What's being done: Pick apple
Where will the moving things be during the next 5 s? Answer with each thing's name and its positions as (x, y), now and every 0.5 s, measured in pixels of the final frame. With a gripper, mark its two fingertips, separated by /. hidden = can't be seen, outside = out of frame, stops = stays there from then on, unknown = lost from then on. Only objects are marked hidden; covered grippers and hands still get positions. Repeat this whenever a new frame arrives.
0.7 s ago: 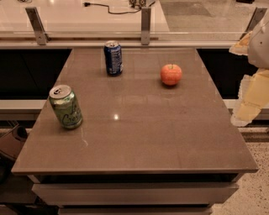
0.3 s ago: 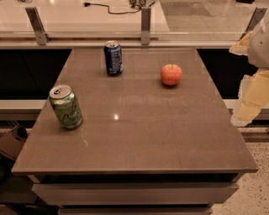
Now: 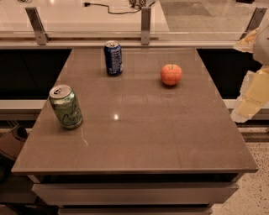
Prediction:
robot gripper: (236, 118)/(235, 47) (228, 114)/(240, 49) (211, 109)/(232, 53) (194, 105)/(220, 57) (185, 101)/(213, 61) (182, 100)/(211, 61) (178, 97)/(207, 59) (174, 92)/(202, 58) (169, 87)/(196, 56) (165, 86)/(191, 58) (161, 85)/(186, 60)

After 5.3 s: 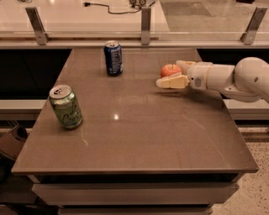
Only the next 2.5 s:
red apple: (171, 75) (170, 75) (169, 75) (168, 74) (168, 71) (169, 62)
robot gripper: (158, 83)/(177, 63) (158, 80)/(172, 64) (158, 79)/(169, 65) (158, 78)/(169, 64) (157, 75)/(168, 61) (158, 67)/(170, 53)

